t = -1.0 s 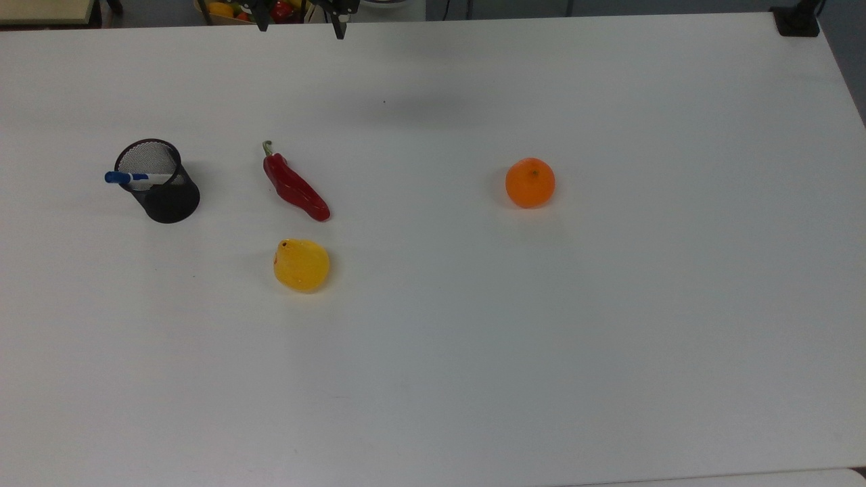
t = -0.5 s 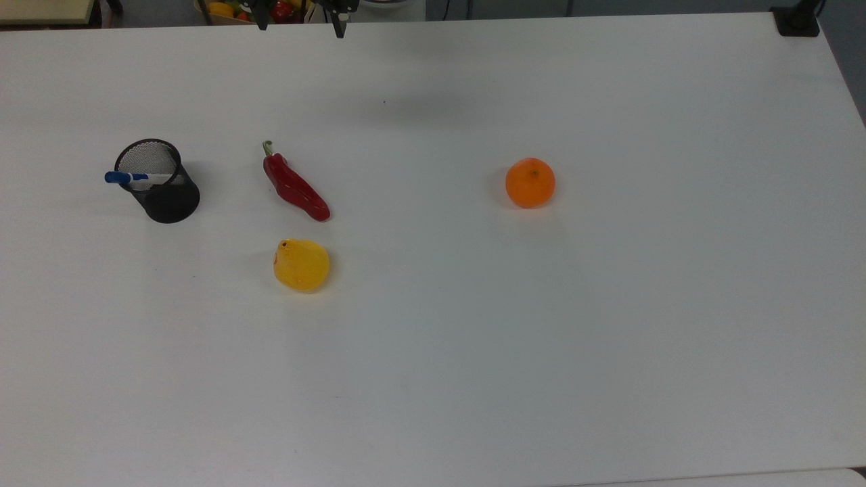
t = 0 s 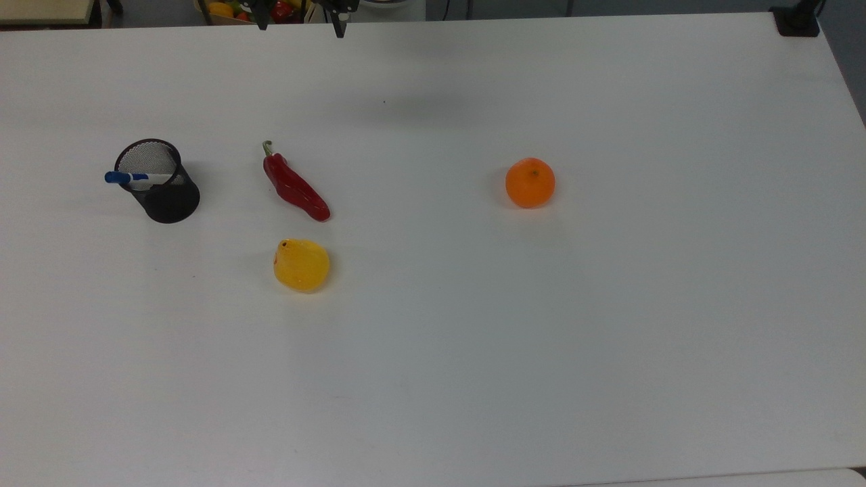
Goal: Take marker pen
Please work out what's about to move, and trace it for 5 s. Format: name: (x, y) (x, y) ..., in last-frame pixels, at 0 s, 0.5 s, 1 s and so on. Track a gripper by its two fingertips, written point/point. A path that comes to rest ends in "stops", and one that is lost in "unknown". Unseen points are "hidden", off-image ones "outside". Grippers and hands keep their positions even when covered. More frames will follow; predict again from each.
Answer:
blue and white marker pen: (145, 180) (145, 180) (145, 180) (145, 180) (145, 180) (145, 180) (144, 179) (139, 172) (133, 168) (116, 158) (127, 135)
gripper: (268, 27)/(337, 33) (268, 27)/(338, 33) (237, 30)/(305, 39) (167, 80)/(230, 99) (114, 134)/(170, 159) (84, 154)/(126, 178) (88, 172)/(117, 190) (95, 178)/(107, 185) (89, 176)/(98, 182) (65, 158)/(73, 164) (56, 130)/(65, 136)

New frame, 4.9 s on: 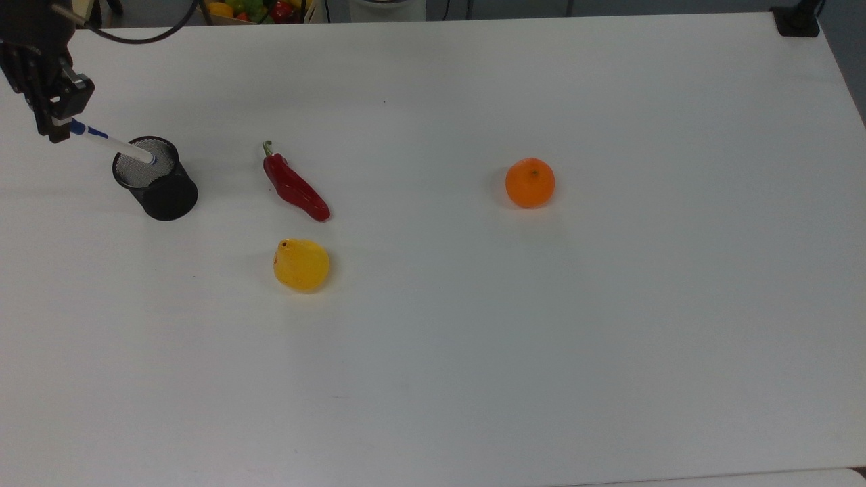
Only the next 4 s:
blue and white marker pen: (107, 141) (196, 120) (316, 115) (374, 108) (395, 113) (403, 120) stops
gripper: (50, 134)/(58, 139) (146, 123)/(156, 128) (274, 132)/(285, 135) (357, 142)/(368, 143) (382, 139)/(392, 138) (396, 144)/(407, 143) (379, 150)/(428, 146) (335, 124)/(397, 124) (293, 57)/(363, 63)

